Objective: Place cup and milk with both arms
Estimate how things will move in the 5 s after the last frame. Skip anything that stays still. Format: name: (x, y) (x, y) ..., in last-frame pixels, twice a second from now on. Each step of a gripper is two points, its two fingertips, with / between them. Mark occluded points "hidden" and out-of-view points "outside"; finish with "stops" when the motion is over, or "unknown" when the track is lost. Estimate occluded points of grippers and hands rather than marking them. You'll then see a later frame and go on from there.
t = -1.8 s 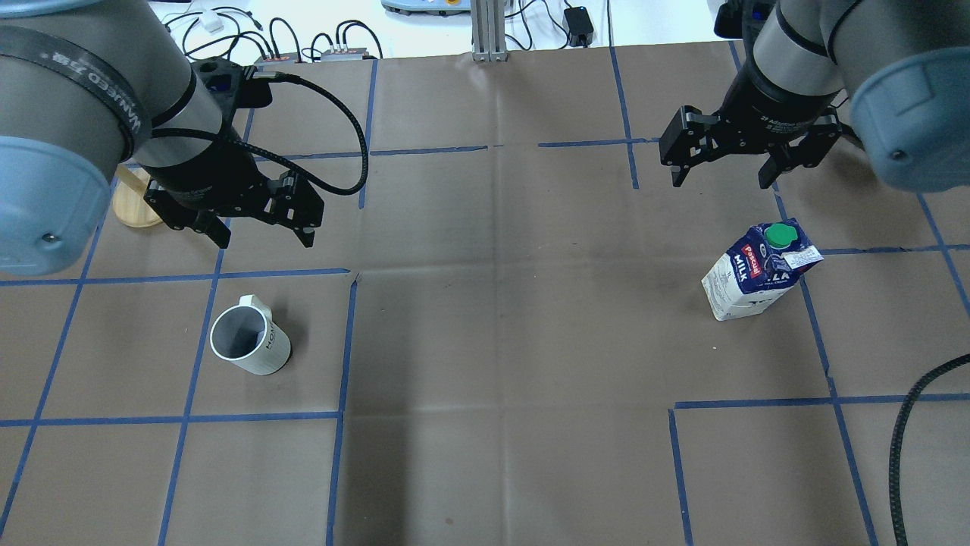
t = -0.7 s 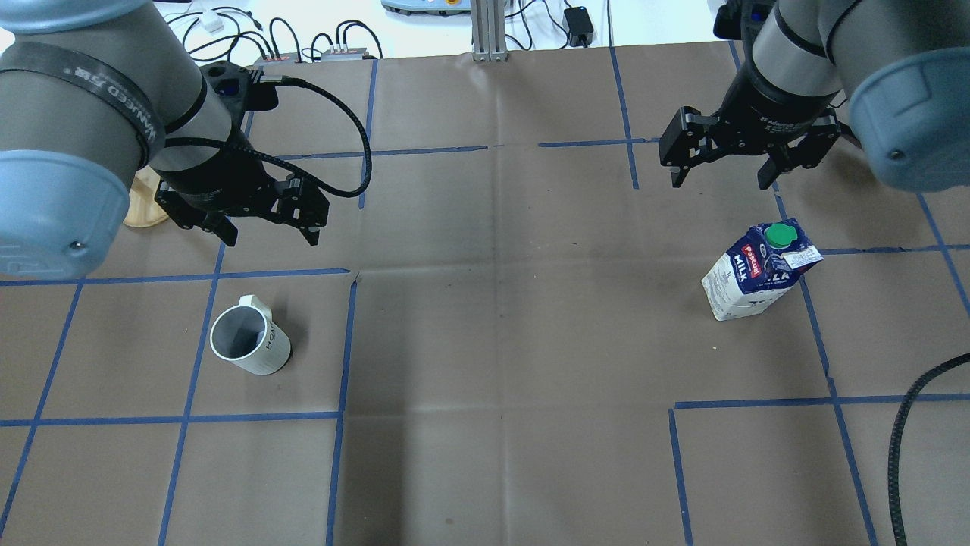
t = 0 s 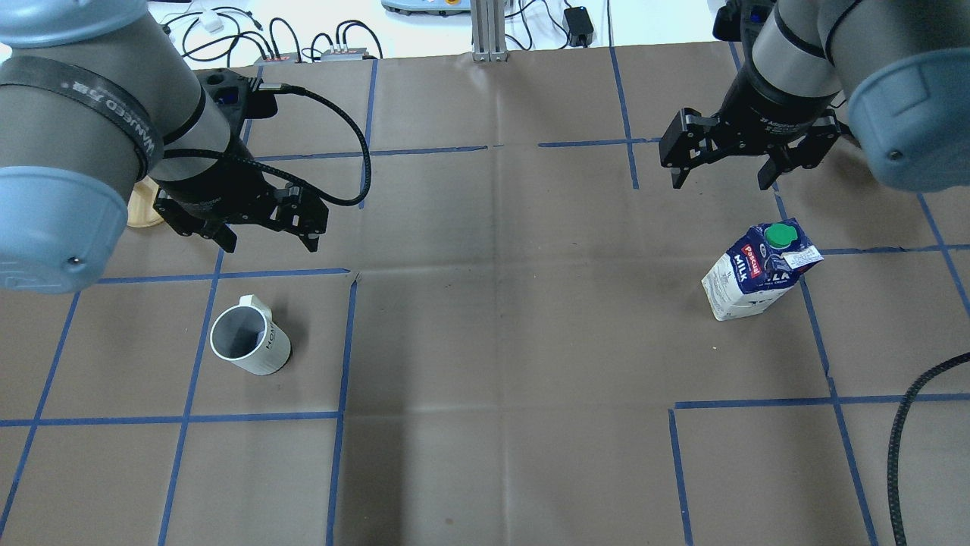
white mug: (250, 337) (250, 337) (250, 337) (250, 337) (250, 337) (250, 337) (250, 337) (247, 337) (290, 283) (367, 227) (441, 192)
robot's left gripper: (237, 246)/(312, 244) (233, 248)/(308, 246) (202, 278)/(271, 278) (159, 312)/(220, 316) (158, 331)/(215, 333) (170, 331)/(225, 332) (189, 340)/(236, 337) (216, 341)/(224, 340) (253, 290)/(256, 290) (334, 205)/(336, 205) (418, 184)/(421, 184)

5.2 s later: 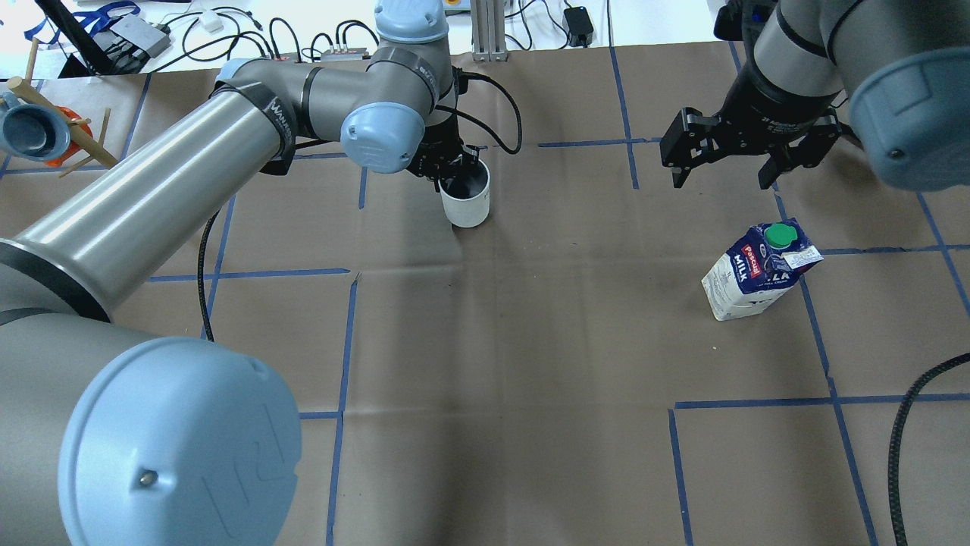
blue and white milk carton: (756, 273) (756, 273) (756, 273) (756, 273) (756, 273) (756, 273) (756, 273) (757, 273) (761, 266) (768, 246) (755, 195)
robot's left gripper: (437, 186)/(439, 186) (445, 188)/(448, 189) (428, 181)/(459, 183) (388, 164)/(449, 168) (290, 175)/(372, 177) (229, 229)/(320, 227) (210, 246)/(294, 247) stops
robot's right gripper: (680, 180)/(759, 181) (681, 180)/(760, 181) (699, 176)/(777, 177) (787, 176)/(865, 174) (776, 212)/(849, 211) (759, 232)/(827, 229) (749, 239)/(813, 233) (745, 242)/(807, 236) (754, 243)/(790, 239) (767, 217)/(799, 214) (754, 157)/(789, 154)

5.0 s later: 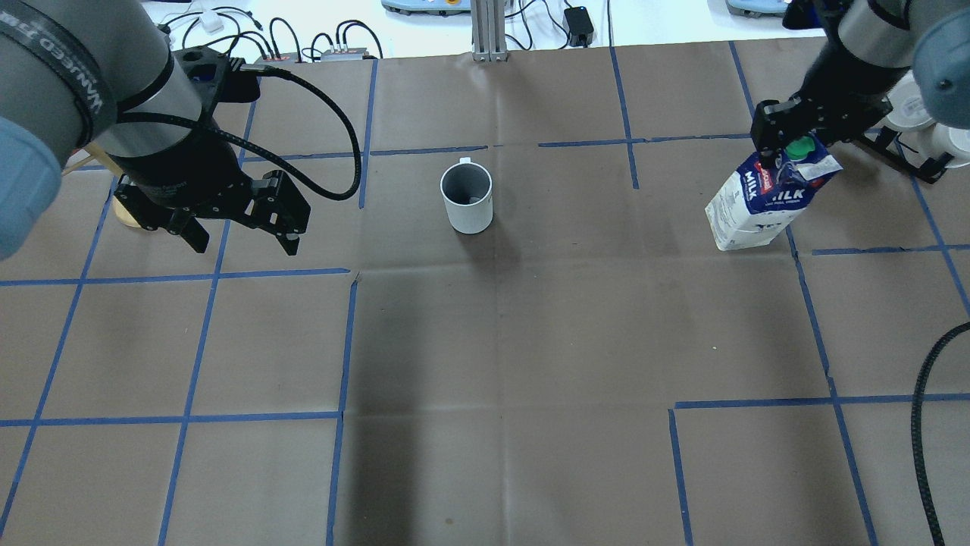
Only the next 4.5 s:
blue and white milk carton: (767, 197) (635, 168) (543, 163) (526, 173) (518, 175) stops
robot's right gripper: (763, 162)/(798, 159) (629, 130)/(662, 128) (532, 128)/(563, 129) (516, 138)/(545, 141) (502, 142)/(540, 146) (503, 123)/(562, 129) (591, 123)/(660, 122) (682, 199)/(760, 199) (689, 213)/(767, 214) (687, 213)/(766, 214)

